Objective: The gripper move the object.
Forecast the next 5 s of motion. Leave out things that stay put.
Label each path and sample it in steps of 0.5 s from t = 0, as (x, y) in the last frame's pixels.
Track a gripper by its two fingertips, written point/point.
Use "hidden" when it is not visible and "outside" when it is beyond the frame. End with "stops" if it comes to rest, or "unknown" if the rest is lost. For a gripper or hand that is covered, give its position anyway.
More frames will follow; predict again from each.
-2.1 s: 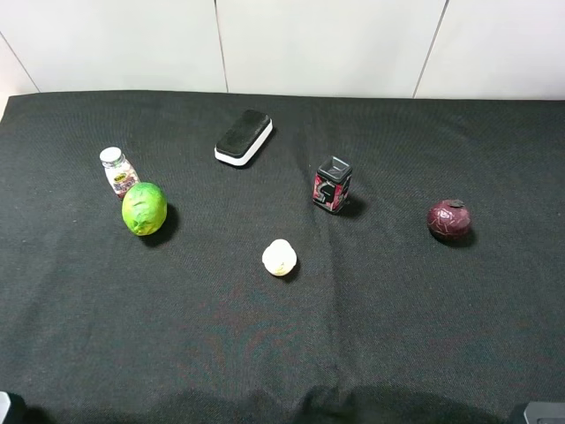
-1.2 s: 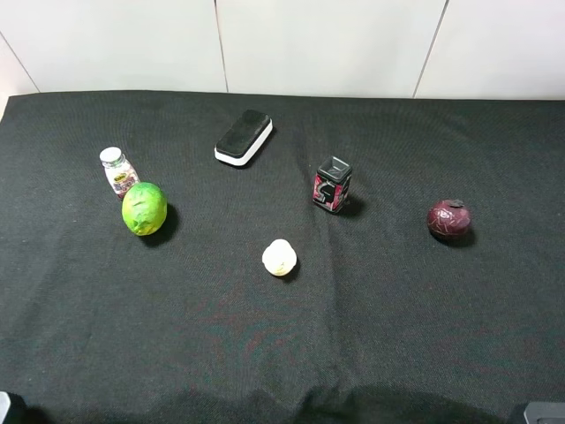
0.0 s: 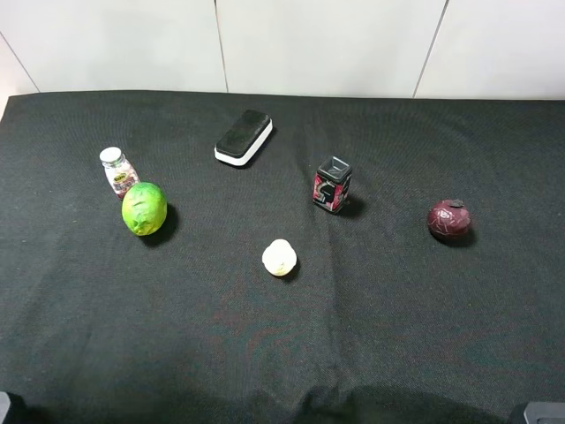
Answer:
small white bottle with pink label: (120, 174) (120, 174) (120, 174) (120, 174) (120, 174) (120, 174) (120, 174) (121, 174) (126, 172) (125, 165) (120, 144)
black two-finger gripper: outside outside outside (14, 143)/(91, 131) (46, 152)/(118, 142) (79, 165)/(145, 155) (101, 177)/(159, 168) (111, 185)/(159, 178) (119, 180)/(150, 176) (118, 173)/(149, 170) (111, 152)/(146, 148)

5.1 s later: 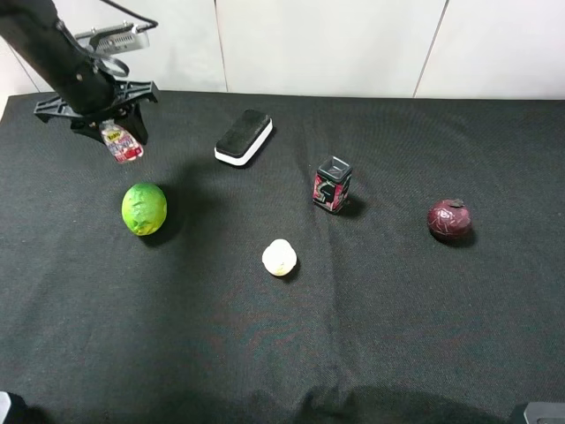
small white bottle with pink label: (119, 139) (123, 108) (153, 81) (196, 91) (241, 107) (287, 113) (328, 124) (344, 171) (345, 215) (336, 242) (333, 259)
black two-finger gripper: (109, 147)/(146, 143) (112, 115)/(150, 115) (141, 87)/(181, 91) (183, 95)/(223, 102) (227, 110)/(267, 120) (271, 115)/(313, 130) (311, 125)/(354, 145) (328, 171)/(368, 193) (329, 215)/(365, 237) (322, 242)/(353, 263) (319, 255)/(349, 275)

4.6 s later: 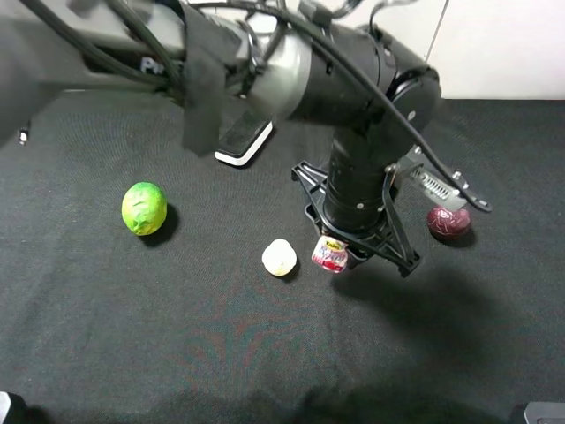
small white bottle with pink label: (335, 247) (333, 262) (336, 267) stops
black two-finger gripper: (320, 247)/(350, 269) (319, 257)/(349, 277) (312, 256)/(360, 289) (317, 239)/(372, 284) (351, 196)/(410, 244) (370, 131)/(454, 182) (330, 62)/(434, 117) outside outside outside outside

